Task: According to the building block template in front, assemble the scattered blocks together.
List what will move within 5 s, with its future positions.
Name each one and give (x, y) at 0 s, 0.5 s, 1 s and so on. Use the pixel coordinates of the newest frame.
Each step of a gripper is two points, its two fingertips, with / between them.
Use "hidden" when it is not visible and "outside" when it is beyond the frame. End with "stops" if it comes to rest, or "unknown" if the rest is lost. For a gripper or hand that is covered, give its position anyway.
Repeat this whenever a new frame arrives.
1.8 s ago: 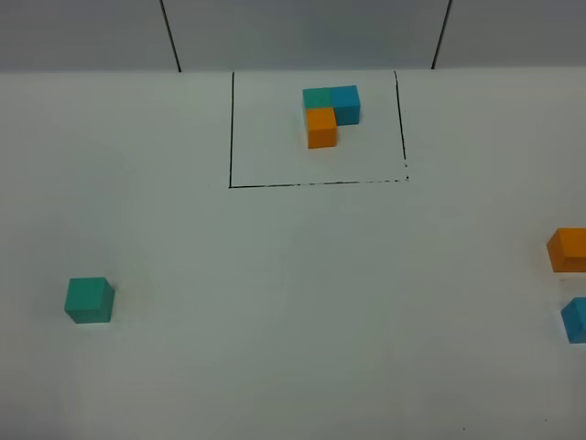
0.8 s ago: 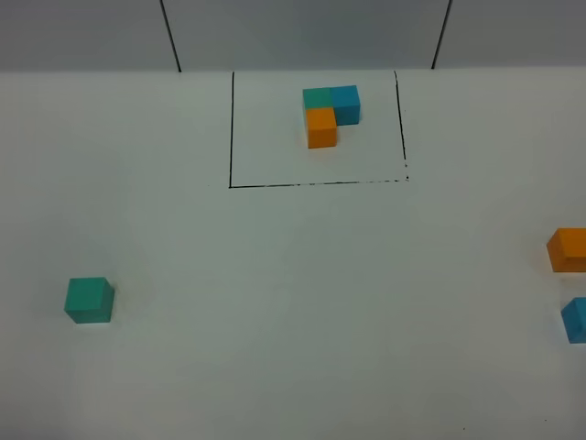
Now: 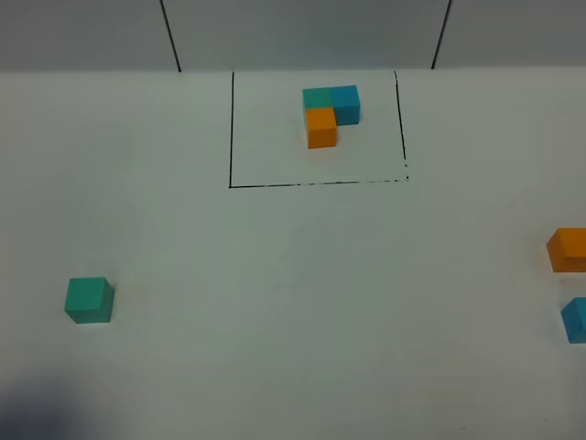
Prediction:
green cube: (90, 300) (90, 300) (90, 300) (90, 300) (89, 301) (103, 287) (172, 232) (283, 183) (317, 201) (317, 210) (322, 214)
left gripper: outside (38, 280)/(0, 280) (92, 298)/(23, 299) (115, 311)/(40, 313) (109, 317)/(53, 319) (115, 302)/(82, 304) (179, 248)/(163, 243) (280, 212)/(277, 188) (309, 230)/(311, 204) (309, 239)/(310, 212) (314, 241)/(314, 214)

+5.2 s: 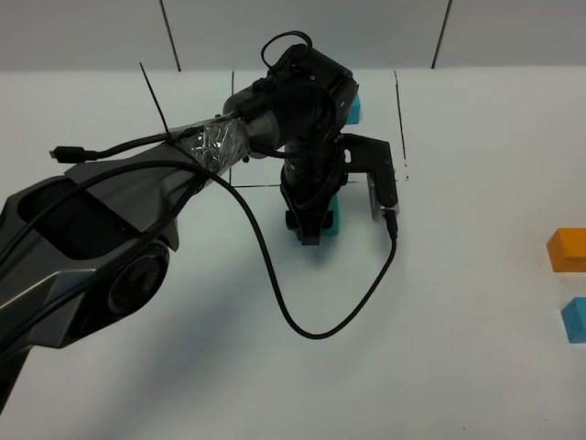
left gripper: (310, 243)/(311, 208) (320, 193)/(311, 167) (211, 176)/(217, 149) outside outside outside outside outside outside outside outside

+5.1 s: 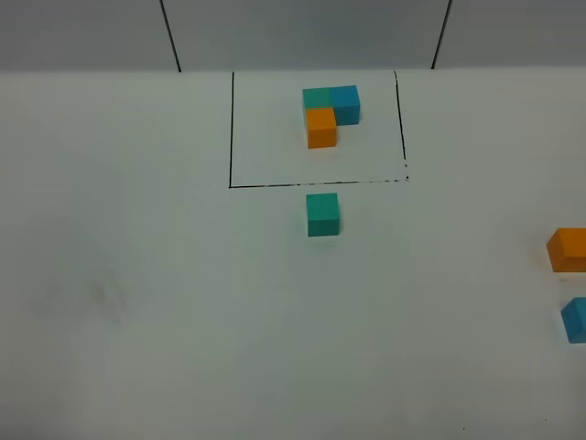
orange cube: (570, 250) (570, 250) (570, 250) (570, 250) (570, 250) (570, 250) (570, 250) (570, 250) (556, 251) (490, 261) (388, 276)
right gripper: outside outside outside outside outside outside (562, 266)/(584, 266) (540, 262)/(584, 261) (539, 272)/(574, 271) (472, 284)/(513, 284) (366, 299)/(409, 299)

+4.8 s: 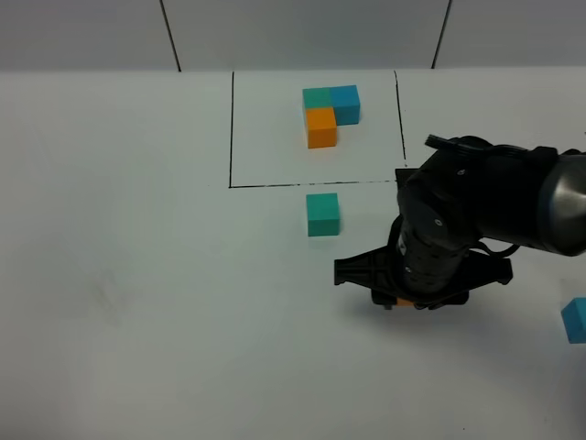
orange cube: (409, 283) (344, 262) (327, 264) (328, 260) (329, 257) (328, 253) (327, 250) (325, 246) stops
right gripper: (387, 307)/(430, 307) (323, 284)/(365, 283) (307, 285)/(347, 283) (308, 281)/(348, 278) (309, 277)/(349, 274) (308, 274)/(348, 271) (307, 270)/(346, 267) (305, 267)/(344, 264) (304, 265)/(343, 263) (318, 263)/(367, 261) (350, 260)/(421, 258)

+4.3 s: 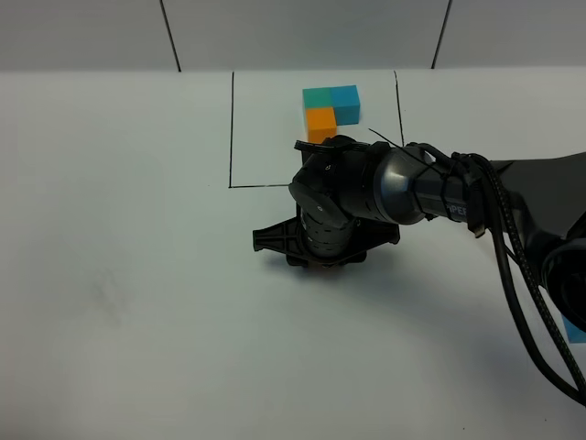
blue cube: (581, 320) (581, 320) (581, 320) (581, 320) (581, 320) (581, 320) (581, 320) (581, 320) hidden hidden (508, 234)
right gripper: (304, 265)/(343, 263) (336, 261)/(398, 259) (368, 258)/(452, 256) (400, 254)/(506, 252) (534, 289)/(584, 289) (584, 317)/(584, 317) (560, 320)/(584, 320) (550, 335)/(584, 334) (560, 344)/(584, 340) (565, 321)/(583, 302) (517, 271)/(523, 239)

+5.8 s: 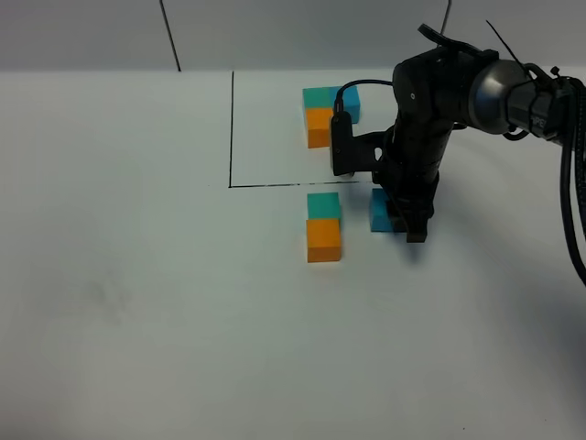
blue cube: (387, 210) (372, 210) (358, 211) (357, 211) (355, 212) stops
right gripper: (415, 239)/(407, 211) (400, 242)/(393, 213) (386, 246)/(379, 215) (383, 246)/(376, 216) (380, 248)/(373, 217) (378, 248)/(372, 217) (377, 248)/(371, 218) (377, 249)/(370, 216) (374, 240)/(370, 203) (366, 208)/(379, 183) outside

